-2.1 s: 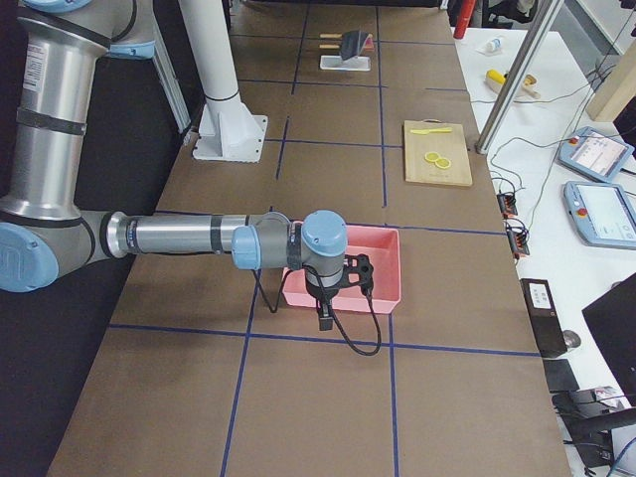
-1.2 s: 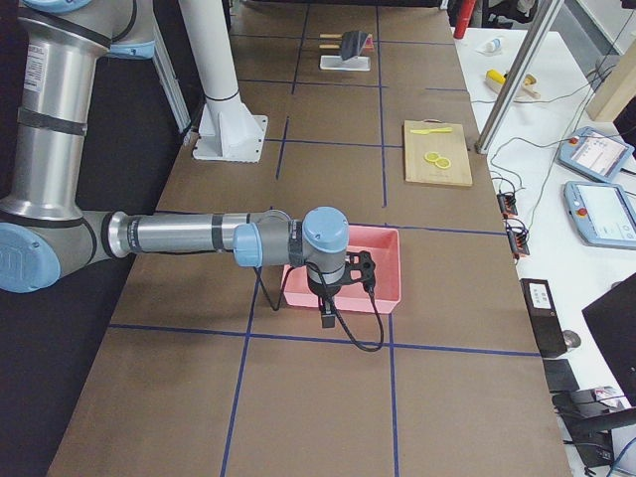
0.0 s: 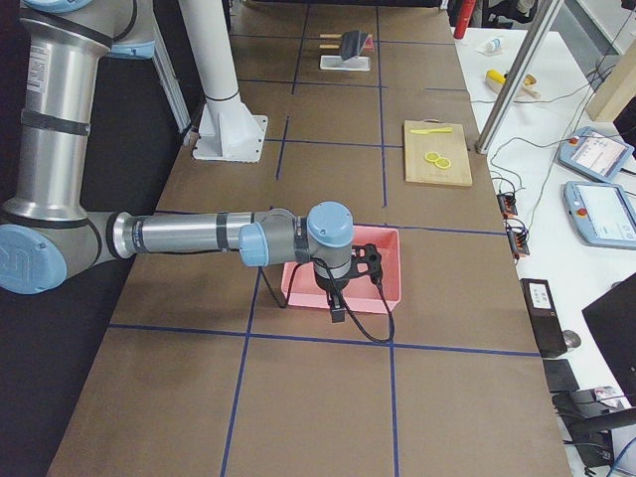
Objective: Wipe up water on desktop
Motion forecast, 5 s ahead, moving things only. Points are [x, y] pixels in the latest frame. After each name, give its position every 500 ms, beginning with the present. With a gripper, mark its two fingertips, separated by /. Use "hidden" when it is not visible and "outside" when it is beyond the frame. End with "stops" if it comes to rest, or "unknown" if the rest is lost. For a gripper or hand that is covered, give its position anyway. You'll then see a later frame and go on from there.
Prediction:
gray and pink cloth: [355, 44] [355, 44] [355, 44] [355, 44] [357, 42] [359, 41] [361, 39] [361, 46] [361, 54] [360, 62] [358, 71]
robot's left gripper: outside/[359, 0] [362, 9]/[360, 16] [358, 25]/[357, 31] [355, 30]/[354, 36] [354, 34]/[354, 35] [355, 32]/[355, 33] [359, 28]/[359, 29] [369, 25]/[370, 26] [368, 35]/[369, 35] [355, 48]/[357, 48] [349, 53]/[351, 53]
robot's right gripper: [330, 283]/[336, 316] [330, 283]/[336, 315] [329, 282]/[336, 315] [329, 283]/[335, 316] [328, 284]/[335, 316] [329, 283]/[335, 315] [335, 272]/[346, 302] [346, 240]/[367, 261] [357, 189]/[383, 201] [354, 134]/[381, 141] [346, 96]/[372, 103]

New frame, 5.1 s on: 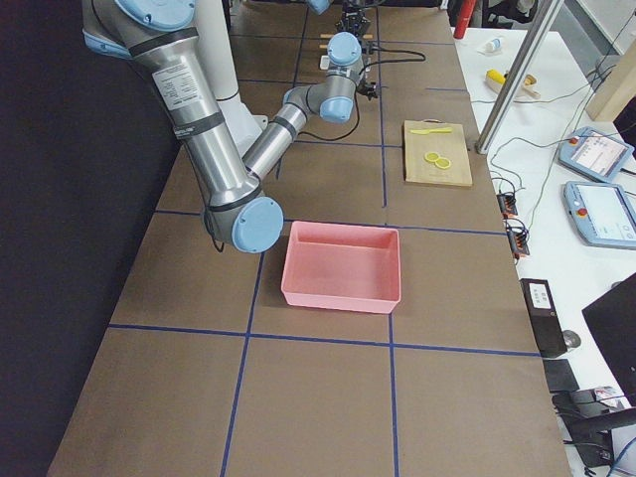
gray and pink cloth: [358, 74] [354, 76] [351, 78] [350, 78] [349, 79] [348, 81] [346, 84] [348, 92] [354, 110] [360, 127] [363, 145]
robot's left gripper: [349, 54]/[351, 54] [350, 55]/[351, 55] [346, 60]/[348, 60] [344, 58]/[346, 58] [345, 58]/[347, 58] [345, 58]/[348, 58] [341, 57]/[352, 56] [338, 55]/[359, 53] [350, 54]/[363, 54] [359, 38]/[362, 43] [360, 10]/[356, 18]
robot's right gripper: [344, 92]/[370, 98] [336, 81]/[361, 85] [334, 79]/[359, 83] [334, 80]/[358, 83] [339, 83]/[354, 85] [349, 82]/[350, 82] [349, 84]/[350, 84] [350, 95]/[351, 95] [358, 118]/[359, 118] [364, 133]/[365, 133] [360, 142]/[360, 143]

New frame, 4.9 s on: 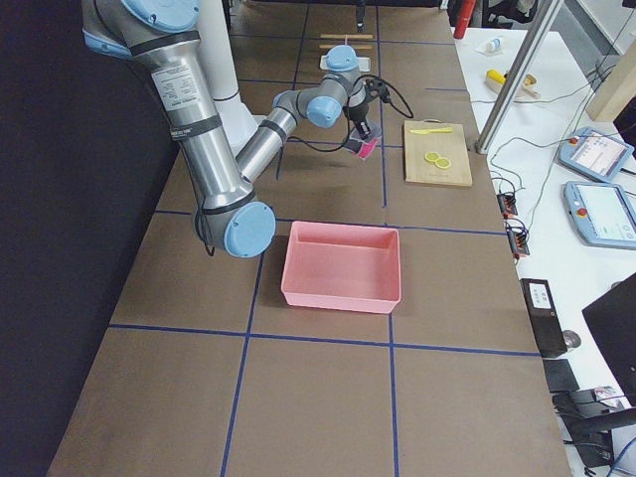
gray and pink cloth: [364, 140] [359, 156] [355, 171] [351, 187] [349, 175] [347, 161] [345, 161] [344, 178] [342, 195] [350, 162] [356, 157]
robot's left gripper: [360, 20]/[358, 27] outside/[350, 3] outside outside stops
robot's right gripper: [362, 139]/[363, 140] [355, 149]/[355, 149] [351, 170]/[351, 170] [346, 189]/[346, 189] [343, 165]/[343, 166] [337, 144]/[337, 145] [337, 169]/[337, 169] [334, 203]/[334, 204] [336, 194]/[336, 195] [343, 160]/[342, 161] [348, 150]/[348, 151]

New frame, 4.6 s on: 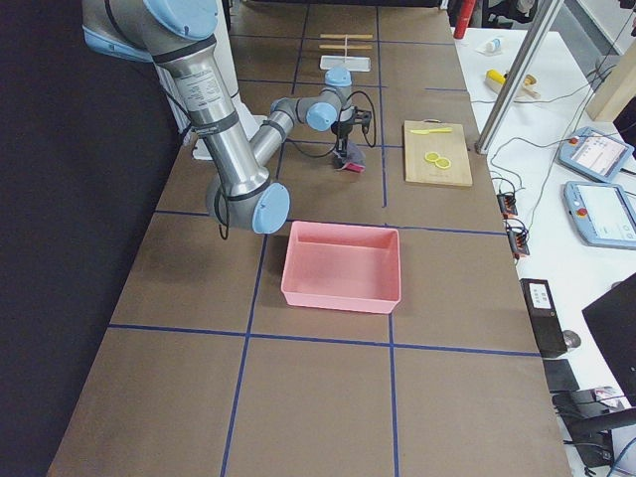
gray and pink cloth: [351, 157] [358, 157] [364, 158] [365, 179] [363, 207] [362, 234] [360, 251] [357, 271] stops
robot's right gripper: [343, 156]/[343, 157] [349, 149]/[349, 150] [358, 151]/[358, 152] [369, 190]/[369, 191] [351, 240]/[352, 242] [350, 239]/[351, 240] [352, 233]/[353, 239] [348, 224]/[353, 250] [318, 260]/[323, 291] [302, 292]/[302, 327] [312, 296]/[312, 331]

